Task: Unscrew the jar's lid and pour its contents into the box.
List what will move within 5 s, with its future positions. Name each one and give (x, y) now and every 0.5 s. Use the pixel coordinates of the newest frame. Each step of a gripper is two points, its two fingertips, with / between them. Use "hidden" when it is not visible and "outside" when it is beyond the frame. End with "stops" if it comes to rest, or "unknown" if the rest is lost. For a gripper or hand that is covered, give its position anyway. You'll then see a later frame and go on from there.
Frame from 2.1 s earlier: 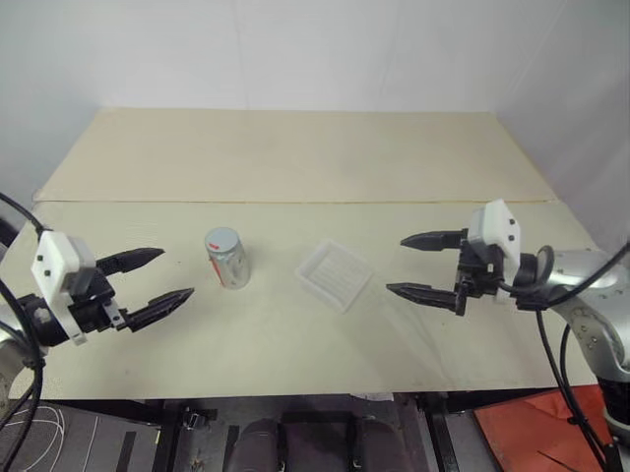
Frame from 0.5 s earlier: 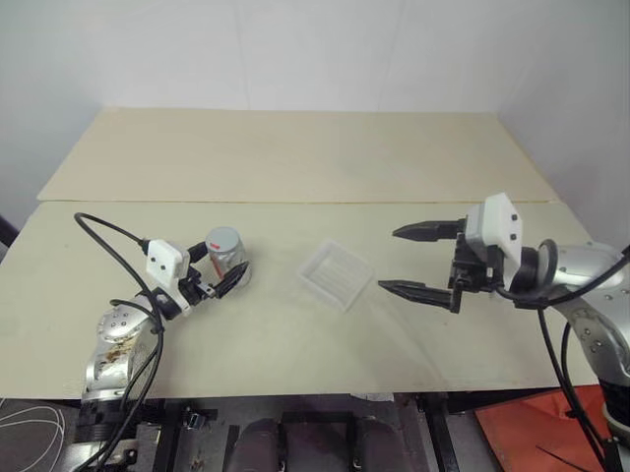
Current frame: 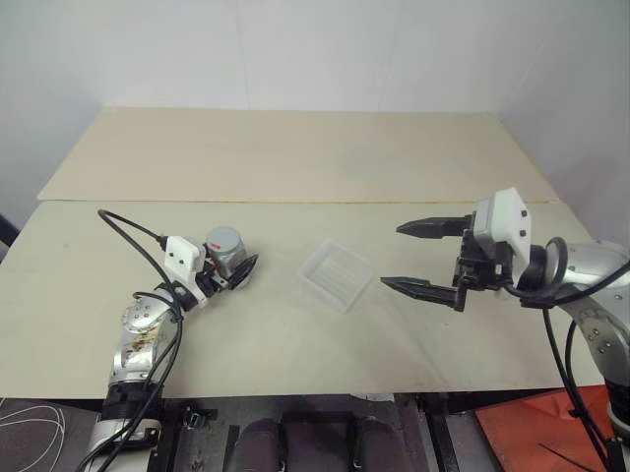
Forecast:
silver jar: (229, 261) (229, 256) (248, 246) (269, 236) (285, 229) (277, 231) (269, 234) stops
grey lid with red arrow: (222, 240) (220, 234) (242, 221) (264, 208) (282, 199) (274, 200) (265, 202) stops
left gripper: (227, 236)/(258, 255) (231, 234)/(254, 250) (259, 229)/(276, 248) (288, 224)/(298, 246) (310, 220)/(315, 246) (305, 221)/(308, 247) (299, 222)/(301, 249) (303, 219)/(305, 245) (302, 218)/(304, 244) (298, 219)/(299, 246) (303, 221)/(303, 248)
right gripper: (396, 230)/(380, 279) (394, 229)/(377, 278) (353, 213)/(336, 258) (309, 194)/(292, 232) (274, 180)/(256, 212) (287, 174)/(271, 215) (301, 168)/(286, 218) (277, 175)/(257, 226) (278, 173)/(257, 217) (304, 172)/(285, 214) (302, 169)/(282, 212)

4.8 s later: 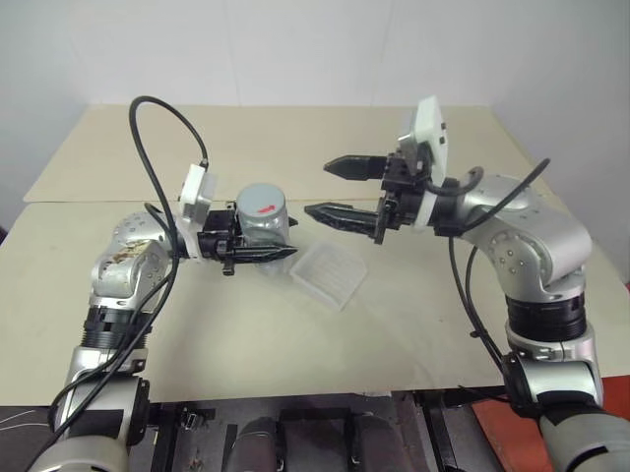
silver jar: (265, 232) (278, 228) (275, 227) stops
grey lid with red arrow: (261, 202) (275, 197) (272, 196) stops
left gripper: (298, 222)/(298, 250) (309, 219)/(310, 245) (306, 218)/(307, 243) (301, 215)/(303, 241) (303, 219)/(305, 245) stops
right gripper: (323, 167)/(303, 209) (272, 172)/(250, 216) (277, 173)/(256, 216) (293, 172)/(273, 215) (303, 170)/(283, 217) (285, 169)/(264, 217) (270, 169)/(246, 214) (300, 164)/(276, 205) (331, 159)/(306, 196) (286, 161)/(263, 208) (269, 166)/(243, 209)

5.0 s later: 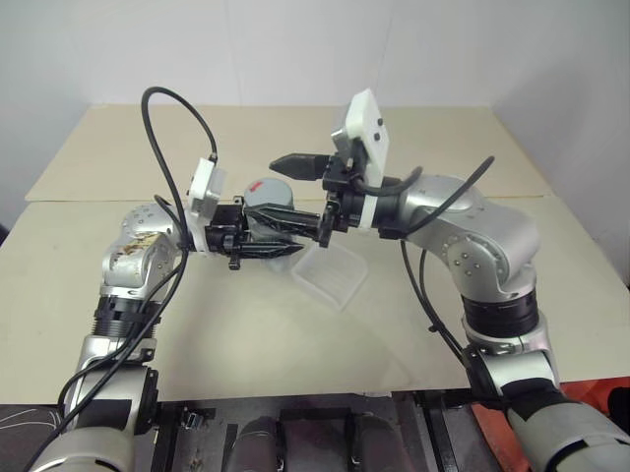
silver jar: (272, 228) (272, 227) (271, 228) (271, 229) (272, 231) (266, 229) (259, 223) (264, 218) (297, 218) (332, 219) (341, 217)
grey lid with red arrow: (269, 196) (269, 195) (268, 197) (268, 197) (274, 140) (355, 128) (413, 255) (410, 270) hidden hidden hidden
left gripper: (304, 220)/(304, 247) (304, 218)/(304, 245) (303, 219)/(303, 246) (303, 220)/(303, 247) (304, 223)/(304, 250) (297, 220)/(297, 248) (287, 213)/(291, 238) (290, 207)/(296, 231) (322, 209)/(327, 225) (355, 212)/(361, 219) (363, 211)/(369, 215)
right gripper: (269, 166)/(243, 209) (277, 169)/(254, 213) (272, 171)/(250, 215) (268, 175)/(250, 214) (266, 123)/(250, 150) (346, 118)/(333, 134) (411, 243)/(396, 255) (407, 253)/(383, 273) (397, 245)/(375, 271) (388, 236)/(368, 267) (382, 233)/(363, 266)

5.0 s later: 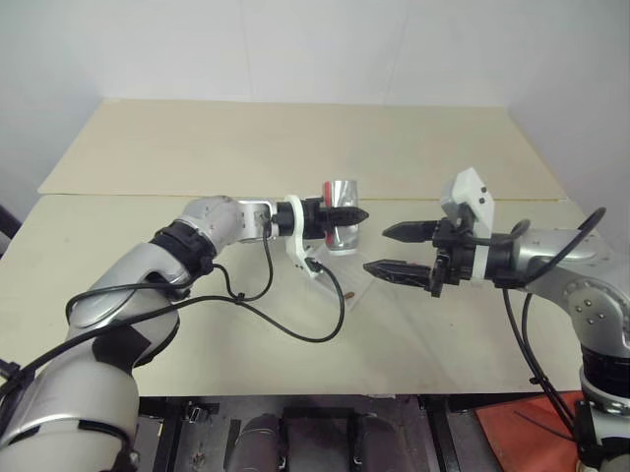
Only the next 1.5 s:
silver jar: (341, 217) (276, 191) (263, 235) (260, 245)
left gripper: (363, 211)/(369, 215) (268, 185)/(293, 197) (260, 218)/(285, 231) (251, 240)/(283, 261)

